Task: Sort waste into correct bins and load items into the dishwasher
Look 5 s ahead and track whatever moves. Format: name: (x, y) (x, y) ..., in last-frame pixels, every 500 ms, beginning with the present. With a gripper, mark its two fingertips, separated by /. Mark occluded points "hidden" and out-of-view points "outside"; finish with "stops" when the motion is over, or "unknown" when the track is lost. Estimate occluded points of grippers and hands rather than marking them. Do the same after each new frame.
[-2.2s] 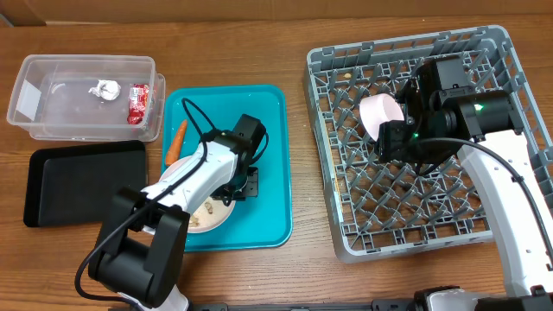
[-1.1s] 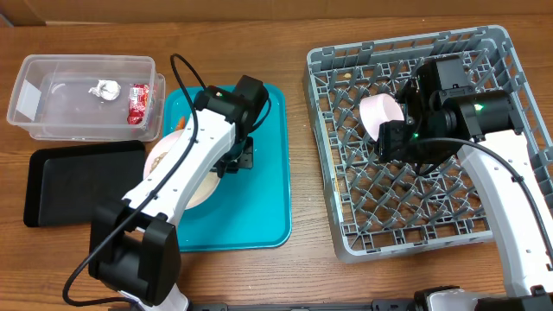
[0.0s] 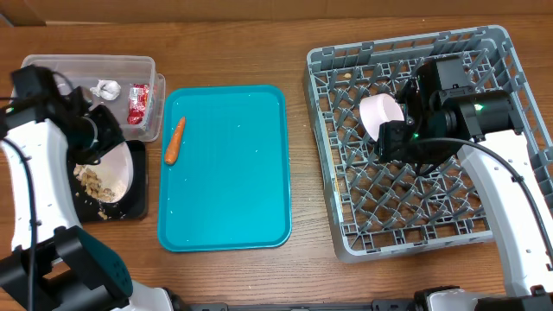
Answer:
pale pink plate: (101, 166) (109, 157) (111, 146) (156, 146) (202, 147) (237, 159) (245, 171) (245, 171) (246, 177) (280, 158) (374, 81)
robot's left gripper: (124, 139)/(124, 139) (113, 135)/(113, 135) (113, 131)/(113, 131) (105, 134)/(105, 134) (175, 133)/(175, 133) (275, 169)/(275, 169) (182, 129)/(209, 122) (97, 156)/(137, 130) stops
robot's right gripper: (377, 152)/(404, 153) (377, 152)/(404, 153) (377, 152)/(404, 152) (377, 152)/(404, 152) (377, 151)/(404, 151) (377, 151)/(404, 151) (342, 139)/(375, 138) (264, 178)/(288, 170) (272, 180)/(280, 179) (305, 139)/(305, 139) (430, 71)/(430, 71)

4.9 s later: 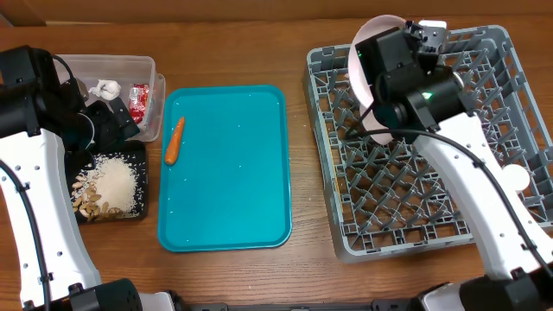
pale pink plate: (380, 79) (349, 89) (377, 76) (380, 68) (369, 72) (371, 75) (366, 82) (359, 87) (353, 90) stops
robot's right gripper: (430, 77)/(431, 77) (397, 89)/(397, 89) (399, 81)/(399, 81) (397, 79)/(397, 79) (395, 71)/(395, 71) (404, 71)/(404, 71) (394, 81)/(394, 81) (336, 108)/(367, 98) (408, 77)/(410, 78) (361, 105)/(361, 105) (391, 97)/(399, 98)

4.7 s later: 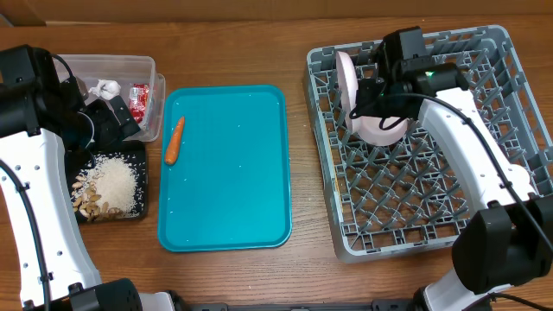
orange carrot: (175, 141) (175, 141) (179, 145) (183, 149) (166, 150) (116, 146) (92, 176) (101, 191) (101, 191) hidden hidden
robot's left gripper: (95, 155)/(138, 127) (96, 154)/(138, 126) (165, 128)/(205, 120) (172, 143)/(205, 139) (183, 150)/(187, 149) (118, 144)/(122, 142) (80, 175)/(84, 172) (85, 199)/(103, 180) (111, 158)/(132, 143) (172, 191)/(198, 188) (119, 209)/(175, 201)
robot's right gripper: (363, 105)/(363, 105) (378, 113)/(393, 113) (356, 150)/(379, 150) (357, 150)/(381, 150) (360, 148)/(384, 148) (362, 148)/(387, 147) (362, 148)/(387, 147) (363, 148)/(387, 147) (359, 140)/(387, 139) (360, 153)/(399, 153) (394, 185)/(444, 181)

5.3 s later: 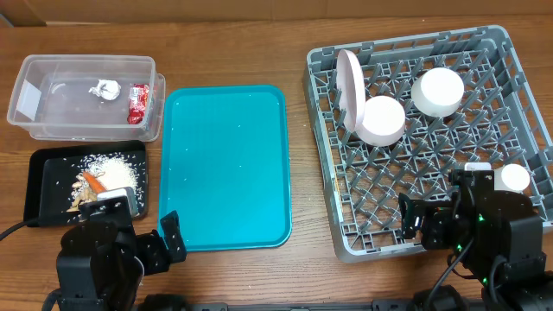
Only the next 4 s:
robot's left gripper: (122, 225)/(176, 214) (122, 228)/(175, 216) (122, 228)/(176, 216) (122, 228)/(176, 216) (122, 228)/(176, 216) (120, 228)/(174, 216) (136, 179)/(185, 175) (151, 183)/(196, 182) (151, 183)/(196, 182)
robot's right gripper: (401, 198)/(451, 196) (402, 196)/(453, 194) (410, 182)/(464, 174) (377, 183)/(422, 171) stops

